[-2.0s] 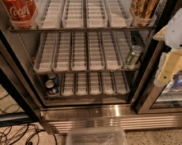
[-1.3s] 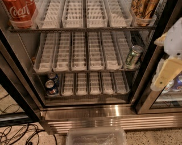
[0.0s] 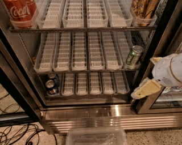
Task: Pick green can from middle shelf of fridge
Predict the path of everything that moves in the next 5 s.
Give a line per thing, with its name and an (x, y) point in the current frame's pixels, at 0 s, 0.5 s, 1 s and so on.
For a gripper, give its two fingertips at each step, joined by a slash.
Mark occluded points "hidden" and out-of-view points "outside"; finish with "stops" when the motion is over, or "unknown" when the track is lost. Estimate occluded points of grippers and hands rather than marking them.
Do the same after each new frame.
robot gripper: (132, 96)/(150, 59) (130, 97)/(150, 60) (125, 97)/(149, 63) (121, 88)/(150, 59) (116, 80)/(152, 56) (117, 75)/(155, 57) (118, 73)/(157, 59) (119, 74)/(158, 60) (120, 74)/(153, 62) (121, 73)/(146, 64) (122, 72)/(139, 66)

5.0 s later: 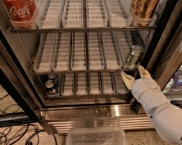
robot gripper: (122, 72)/(139, 66) (120, 69)/(137, 64) (120, 65)/(137, 60) (122, 65)/(139, 60) (123, 65)/(141, 60) (123, 64)/(141, 60) (123, 64)/(140, 59) (123, 62)/(142, 58) (123, 60)/(142, 56) (123, 58)/(142, 54) (122, 56)/(142, 52)

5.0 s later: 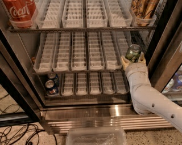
green soda can: (133, 54) (133, 54) (132, 54) (132, 54) (132, 54) (133, 53) (135, 50) (134, 51) (130, 57) (116, 65) (114, 67)
robot gripper: (122, 56)/(142, 52) (123, 56)/(141, 53) (123, 56)/(141, 52) (123, 56)/(141, 53) (123, 56)/(141, 53) (124, 54)/(142, 52) (125, 50)/(144, 49) (124, 52)/(144, 51) (120, 59)/(139, 54) (107, 67)/(124, 60) (105, 70)/(123, 62)

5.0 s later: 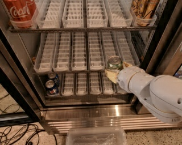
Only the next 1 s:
green soda can: (114, 67) (104, 72) (90, 80)
robot gripper: (105, 70)/(123, 62) (95, 75)/(111, 66) (82, 83)/(95, 71)

